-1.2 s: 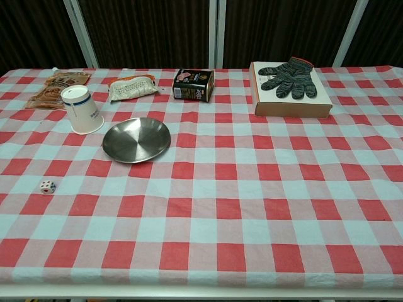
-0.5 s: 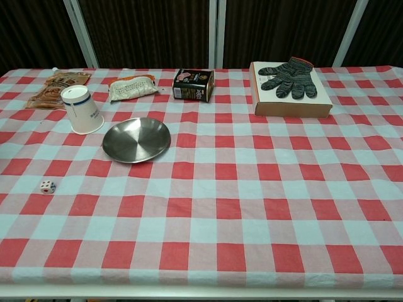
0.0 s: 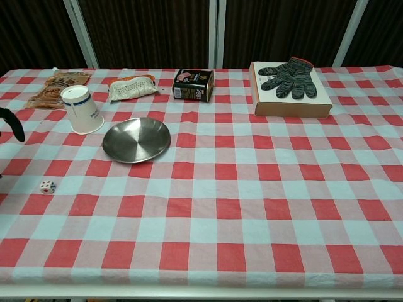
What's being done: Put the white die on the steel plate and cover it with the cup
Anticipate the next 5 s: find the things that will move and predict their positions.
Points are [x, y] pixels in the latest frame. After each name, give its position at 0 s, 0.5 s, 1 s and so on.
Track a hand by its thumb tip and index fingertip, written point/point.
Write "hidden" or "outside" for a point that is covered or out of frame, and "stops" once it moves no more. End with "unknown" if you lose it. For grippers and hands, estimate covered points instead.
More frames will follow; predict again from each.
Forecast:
white die: [48, 187] [48, 187] [48, 187] [74, 166] [105, 142] [122, 144] [127, 143] stops
white paper cup: [82, 111] [82, 111] [82, 111] [82, 111] [82, 111] [82, 111] [82, 111] [82, 111] [83, 109] [84, 106] [111, 111]
black five-fingered robot hand: [1, 176]/[23, 140] [29, 190]/[37, 169] [42, 193]/[49, 179] [71, 173]/[76, 160] [102, 148]/[107, 136] [118, 146]/[129, 125] [69, 118]/[78, 84] [54, 114]/[59, 78] [74, 112]/[75, 83] [81, 104]/[77, 81] [107, 110]/[106, 83]

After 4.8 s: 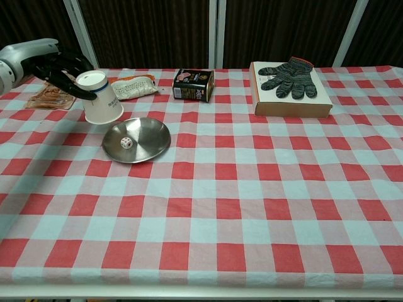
white die: [127, 143] hidden hidden hidden hidden hidden hidden hidden hidden [106, 126] [106, 126]
white paper cup: [100, 98] [128, 131] [119, 124] [131, 132] [132, 132] [124, 124] [114, 118] [118, 124] [114, 116] [84, 100] [61, 108]
round steel plate: [137, 140] [137, 140] [128, 132] [135, 139] [133, 138] [127, 134] [122, 132] [122, 134] [116, 132] [111, 130] [111, 130]
black five-fingered robot hand: [96, 97]/[93, 69] [124, 131]/[125, 104] [116, 124]/[114, 98] [127, 133]/[128, 105] [128, 132]/[129, 104] [120, 124]/[120, 97] [111, 118]/[110, 91] [115, 123]/[114, 97] [110, 115]/[108, 89] [81, 100]/[76, 73] [38, 98]/[31, 73]

